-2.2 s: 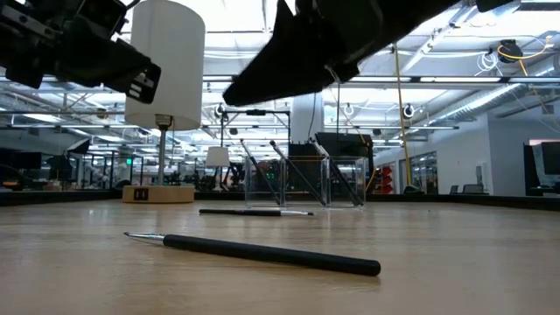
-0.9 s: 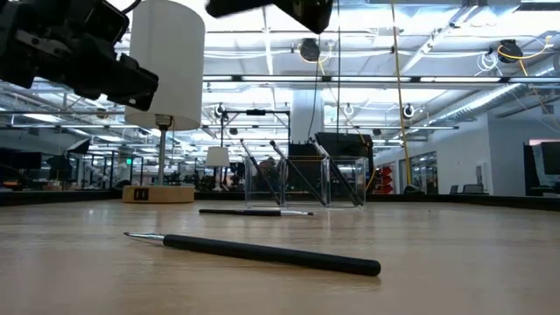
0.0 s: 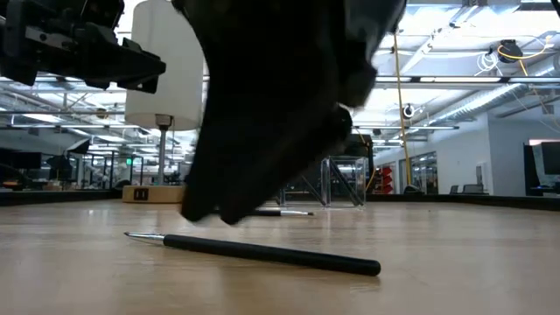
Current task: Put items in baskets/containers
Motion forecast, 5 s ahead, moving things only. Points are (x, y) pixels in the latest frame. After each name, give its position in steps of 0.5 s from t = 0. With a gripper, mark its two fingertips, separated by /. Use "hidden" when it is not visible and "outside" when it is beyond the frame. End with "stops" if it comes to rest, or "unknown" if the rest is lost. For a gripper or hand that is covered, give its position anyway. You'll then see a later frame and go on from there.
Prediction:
black makeup brush: (254, 253) (254, 253) (263, 242) (262, 242) (283, 235) (301, 228) (307, 225) (310, 207) (313, 189) (278, 48) (283, 72)
robot's left gripper: (166, 65)/(161, 63) (168, 58)/(163, 57) (167, 64)/(163, 62) (167, 65)/(162, 63) (165, 74)/(160, 72) (165, 72)/(160, 70) (166, 66)/(161, 63) (166, 66)/(161, 63) (165, 66)/(161, 62) (172, 67)/(168, 66) (182, 96)/(180, 96)
robot's right gripper: (186, 192)/(224, 205) (240, 257)/(259, 248) outside outside (338, 303)/(338, 303) (356, 270)/(357, 270) (352, 272)/(353, 272) (330, 260)/(330, 260) (309, 186)/(309, 186) (269, 42)/(269, 42) (285, 54)/(285, 54)

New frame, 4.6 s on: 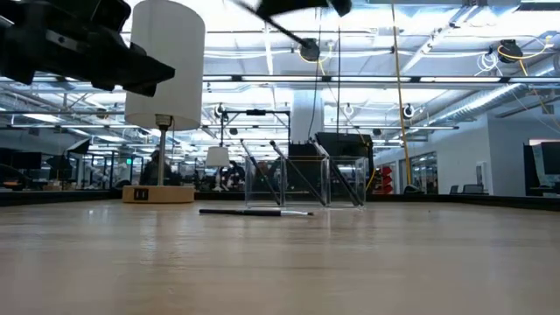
black makeup brush: (271, 23) (285, 79) (285, 115) (286, 138) (291, 152) (293, 157) (297, 169) stops
robot's left gripper: (175, 70)/(172, 69) (183, 98)/(181, 98) (184, 108)/(182, 108) (184, 106)/(182, 107) (186, 99)/(185, 100) (186, 99)/(185, 99) (186, 99)/(185, 99) (188, 85)/(187, 85) (238, 139)/(236, 141) (257, 168)/(244, 170) (278, 200)/(267, 207)
robot's right gripper: (263, 25)/(263, 25) (288, 68)/(288, 68) (285, 122)/(285, 122) (291, 137)/(291, 137) (294, 147)/(294, 147) (296, 153)/(296, 153) (291, 149)/(295, 151) (286, 105)/(290, 108) (330, 59)/(330, 60) (344, 31)/(344, 31) (348, 50)/(348, 50)

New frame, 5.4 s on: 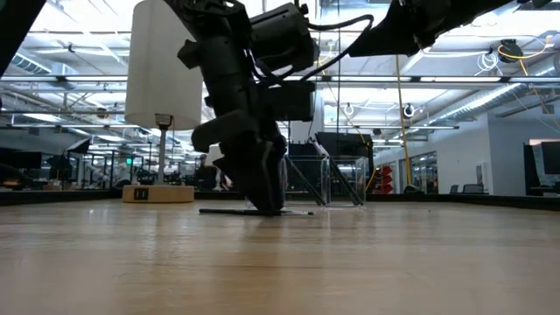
robot's left gripper: (281, 206)/(271, 212) (270, 225)/(261, 230) (258, 232)/(255, 233) (261, 238)/(261, 238) (270, 220)/(270, 220) (270, 191)/(270, 191) (260, 144)/(259, 144) (238, 102)/(238, 102) (197, 91)/(197, 90) (178, 98)/(177, 96) (176, 164)/(176, 164)
robot's right gripper: (348, 49)/(348, 49) (347, 48)/(347, 48) (347, 48)/(347, 48) (347, 48)/(347, 48) (347, 49)/(347, 49) (347, 48)/(347, 49) (347, 48)/(347, 48) (348, 52)/(348, 52) (334, 33)/(334, 33) (259, 29)/(259, 29) (270, 107)/(270, 107)

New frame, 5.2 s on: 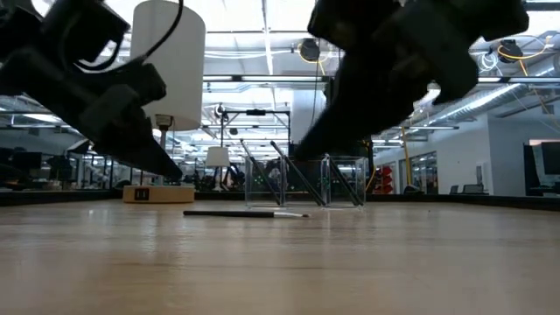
black makeup brush: (246, 214) (246, 214) (246, 214) (239, 215) (237, 215) (238, 215) (244, 217) (260, 219) stops
robot's left gripper: (184, 175)/(184, 175) (192, 197)/(192, 197) (193, 219)/(193, 218) (184, 211)/(184, 211) (209, 191)/(209, 191) (199, 217)/(199, 217) (215, 238)/(215, 238) (263, 221)/(263, 221) (231, 208)/(230, 208) outside (137, 11)/(134, 9)
robot's right gripper: (294, 148)/(294, 148) (291, 184)/(291, 184) (310, 217)/(310, 217) (307, 219)/(307, 219) (304, 217)/(304, 217) (299, 212)/(299, 212) (289, 209)/(289, 209) (289, 209)/(289, 209) (289, 211)/(289, 211) (283, 178)/(283, 178) (266, 50)/(269, 54)

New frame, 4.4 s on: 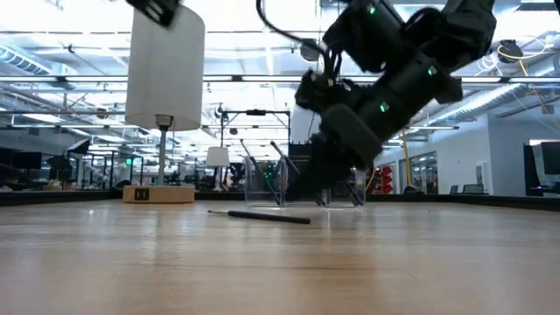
black makeup brush: (260, 216) (260, 216) (260, 216) (260, 216) (258, 216) (256, 216) (256, 216) (259, 216) (262, 195) (249, 89) hidden
robot's left gripper: outside (135, 5)/(132, 3) (135, 16)/(134, 16) (149, 20)/(148, 20) (151, 19)/(148, 17) (150, 15)/(149, 15) (150, 17)/(149, 16) (149, 21)/(146, 19) (148, 28)/(144, 26) stops
robot's right gripper: (287, 196)/(287, 196) (281, 72)/(282, 75) (198, 102)/(215, 116) (220, 166)/(239, 170) (230, 183)/(250, 187) (223, 204)/(242, 207) (239, 224)/(256, 221) (282, 262)/(284, 261) (266, 210)/(266, 210) (225, 85)/(225, 85) outside

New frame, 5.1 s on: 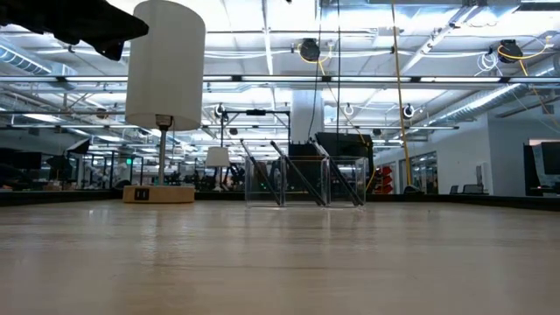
black makeup brush: hidden (310, 47) (317, 65) (325, 120) (321, 137) (327, 149) (331, 160) (335, 168) stops
robot's left gripper: (148, 26)/(144, 23) (148, 26)/(144, 24) (149, 26)/(145, 22) (149, 26)/(145, 23) (148, 28)/(145, 25) (148, 29)/(145, 26) (149, 26)/(145, 23) (149, 25)/(145, 22) (149, 25)/(145, 22) (149, 26)/(145, 22) (154, 39)/(151, 36)
robot's right gripper: outside (300, 24)/(300, 24) (314, 50)/(314, 50) (319, 99)/(319, 99) (316, 125)/(316, 125) (325, 141)/(325, 141) (328, 150)/(328, 150) (326, 151)/(330, 151) (323, 87)/(329, 90) outside (386, 24)/(386, 24)

